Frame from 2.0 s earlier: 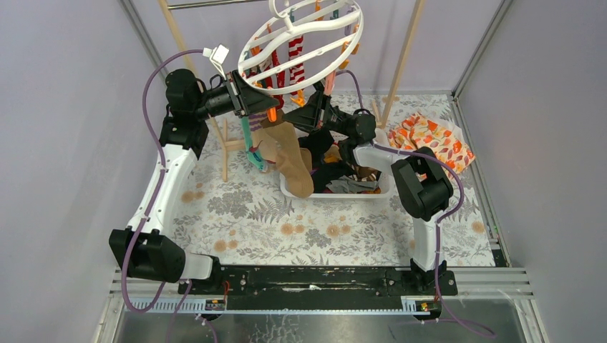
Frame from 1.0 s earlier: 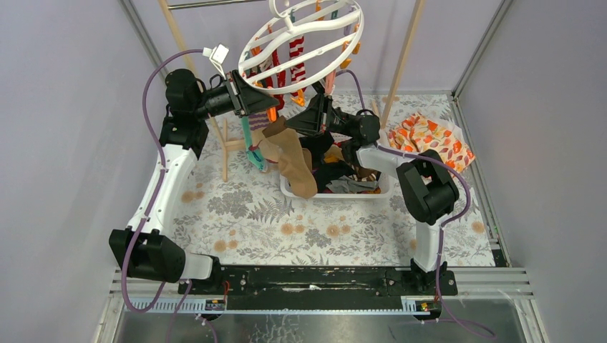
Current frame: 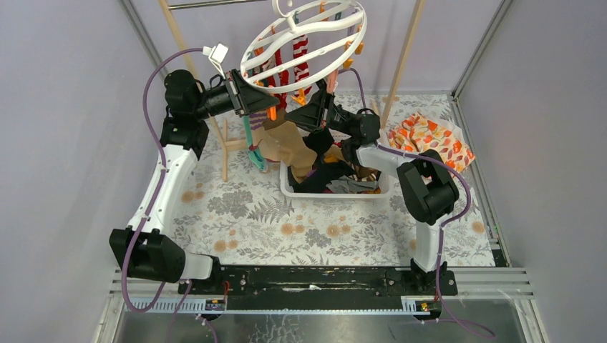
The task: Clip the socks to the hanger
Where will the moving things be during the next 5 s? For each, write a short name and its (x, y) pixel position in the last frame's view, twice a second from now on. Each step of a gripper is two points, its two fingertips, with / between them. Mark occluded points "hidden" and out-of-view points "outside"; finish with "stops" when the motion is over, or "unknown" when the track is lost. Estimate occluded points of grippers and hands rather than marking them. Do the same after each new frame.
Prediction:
tan sock: (290, 148) (288, 147) (287, 144) (286, 144) (281, 145) (276, 146) stops
robot's left gripper: (278, 100)/(280, 99) (278, 99)/(280, 99) (278, 100)/(280, 99) (276, 103)/(280, 103) (273, 118)/(279, 120) (275, 126)/(276, 126) (272, 123)/(273, 123) stops
robot's right gripper: (284, 116)/(284, 116) (283, 111)/(283, 111) (281, 108)/(281, 108) (280, 109)/(280, 109) (280, 110)/(280, 110) (288, 113)/(280, 118) (307, 117)/(299, 116) (305, 110)/(301, 105) (290, 109)/(290, 100) (288, 108)/(290, 101) (288, 101)/(289, 93)

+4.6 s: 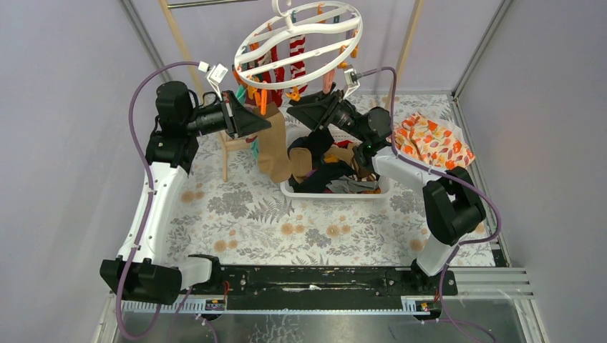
tan sock: (273, 144) (272, 144) (271, 144) (271, 144) (270, 143) (270, 143) (267, 143) (262, 142) (264, 125) (255, 137) (260, 132)
robot's left gripper: (271, 123)/(271, 123) (270, 123)/(270, 123) (269, 123)/(270, 123) (268, 123)/(268, 123) (267, 122)/(268, 123) (267, 122)/(268, 123) (267, 122)/(267, 122) (255, 116)/(266, 118) (240, 119)/(259, 121) (261, 103)/(276, 105) (270, 96)/(280, 94)
robot's right gripper: (288, 108)/(290, 100) (288, 100)/(289, 92) (290, 99)/(294, 91) (290, 98)/(294, 92) (297, 92)/(294, 85) (295, 95)/(291, 89) (290, 97)/(288, 92) (288, 99)/(288, 97) (274, 102)/(276, 100) stops

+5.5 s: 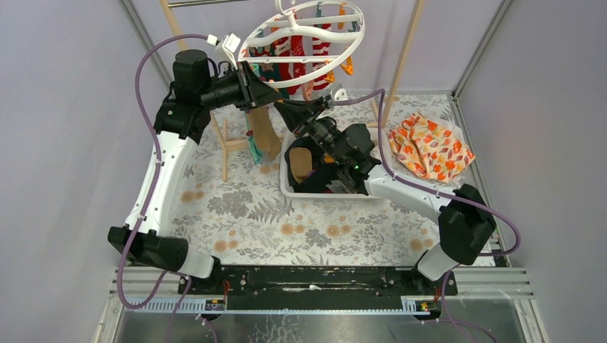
tan sock: (303, 164) (303, 164) (303, 164) (303, 164) (303, 164) (310, 154) (318, 145) (324, 151) (327, 160) (328, 190) (328, 200)
robot's right gripper: (276, 102)/(279, 100) (290, 120)/(314, 107) (330, 138)/(356, 138) (307, 147)/(326, 146) (299, 155)/(308, 151) (304, 148)/(305, 148) (313, 125)/(314, 124) (318, 112)/(319, 112) (330, 142)/(331, 142) (319, 194)/(330, 186) (318, 159)/(328, 160)

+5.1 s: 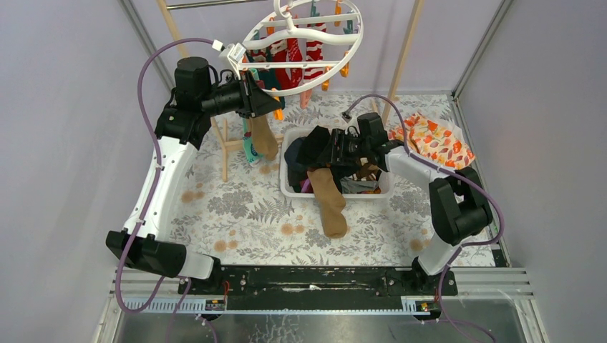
tan sock: (328, 202) (327, 203) (325, 200) (325, 200) (324, 198) (323, 197) (320, 192) (312, 180) (310, 167) (307, 161) (306, 159)
robot's right gripper: (317, 160)/(327, 162) (318, 169)/(328, 172) (309, 162)/(317, 167) (308, 166)/(314, 171) (304, 159)/(308, 164) (302, 163)/(305, 167) (300, 163)/(300, 163) (299, 149)/(299, 149) (302, 137)/(302, 137) (298, 128)/(298, 128) (298, 125)/(298, 125)

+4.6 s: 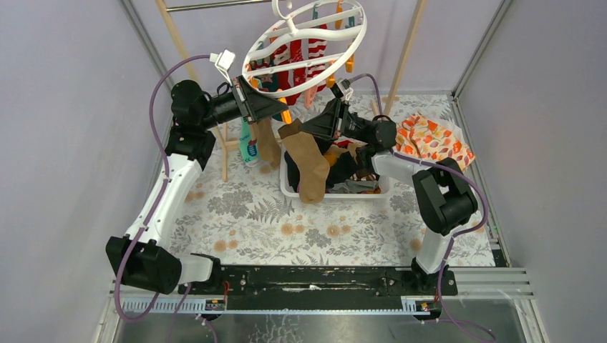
tan sock: (306, 160) (305, 159) (305, 159) (305, 153) (302, 150) (294, 148) (285, 147) (289, 155) (285, 153) (280, 151) (278, 152)
robot's left gripper: (288, 106)/(288, 106) (288, 107)/(289, 106) (288, 107)/(289, 106) (288, 108)/(289, 108) (287, 108)/(288, 108) (285, 110)/(289, 110) (281, 119)/(287, 121) (283, 126)/(284, 126) (279, 125)/(280, 125) (277, 123)/(278, 123) (274, 122)/(275, 122)
robot's right gripper: (298, 127)/(298, 127) (298, 125)/(298, 125) (298, 125)/(298, 125) (298, 120)/(298, 120) (295, 117)/(295, 117) (292, 115)/(292, 115) (291, 118)/(290, 118) (305, 123)/(297, 125) (316, 97)/(307, 96) (303, 95)/(299, 94) (303, 100)/(297, 97)

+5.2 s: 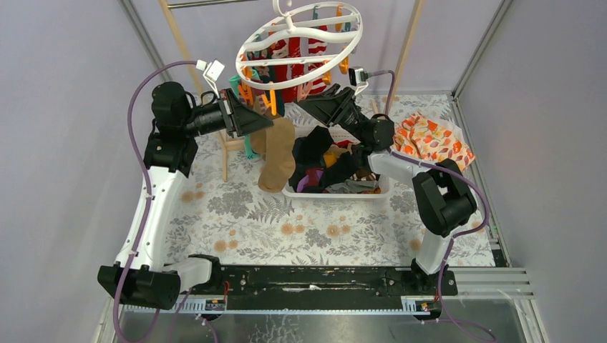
white round clip hanger: (299, 49) (298, 50) (302, 54) (298, 54) (300, 53) (304, 52) (305, 52) (307, 53) stops
tan sock: (258, 129) (257, 129) (261, 140) (247, 130) (246, 126) (249, 125) (250, 123) (251, 121) (252, 117) (253, 113) (256, 111)
tan sock: (277, 154) (268, 152) (287, 128) (268, 146) (261, 142) (264, 141) (267, 139) (267, 136) (267, 132) (267, 128) (267, 126)
robot's left gripper: (273, 121)/(274, 121) (266, 118)/(267, 118) (253, 112)/(263, 113) (257, 99)/(271, 106) (278, 101)/(293, 107) (276, 100)/(291, 104) (273, 96)/(289, 99) (271, 90)/(289, 91) (278, 88)/(287, 87) (273, 78)/(274, 78) (269, 80)/(269, 80)
robot's right gripper: (300, 101)/(294, 98) (304, 103)/(303, 102) (296, 107)/(297, 105) (278, 110)/(281, 108) (279, 108)/(283, 106) (278, 109)/(282, 107) (275, 108)/(279, 106) (275, 107)/(280, 104) (274, 105)/(279, 102) (260, 124)/(284, 111) (332, 128)/(359, 127)

